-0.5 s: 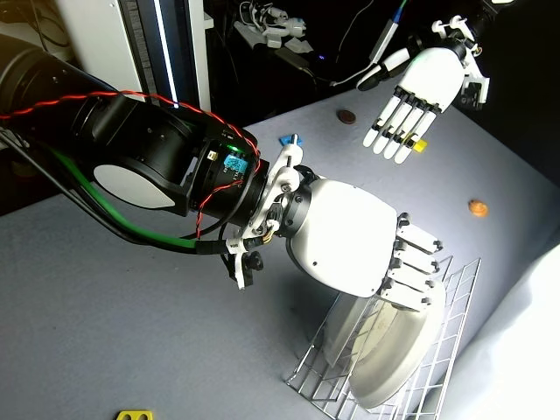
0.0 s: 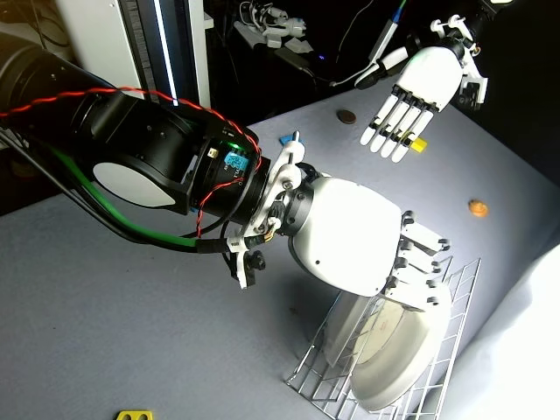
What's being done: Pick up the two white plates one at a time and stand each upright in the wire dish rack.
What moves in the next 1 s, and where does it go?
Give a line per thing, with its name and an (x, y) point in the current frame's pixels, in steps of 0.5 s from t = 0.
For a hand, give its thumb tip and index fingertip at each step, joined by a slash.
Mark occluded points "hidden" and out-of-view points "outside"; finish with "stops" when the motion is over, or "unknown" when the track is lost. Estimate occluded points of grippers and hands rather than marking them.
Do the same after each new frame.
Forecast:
left robot hand: (398, 271)/(446, 248) (407, 234)/(463, 216) (396, 199)/(463, 191)
right robot hand: (357, 86)/(363, 143) (356, 85)/(361, 141) (348, 79)/(351, 132)

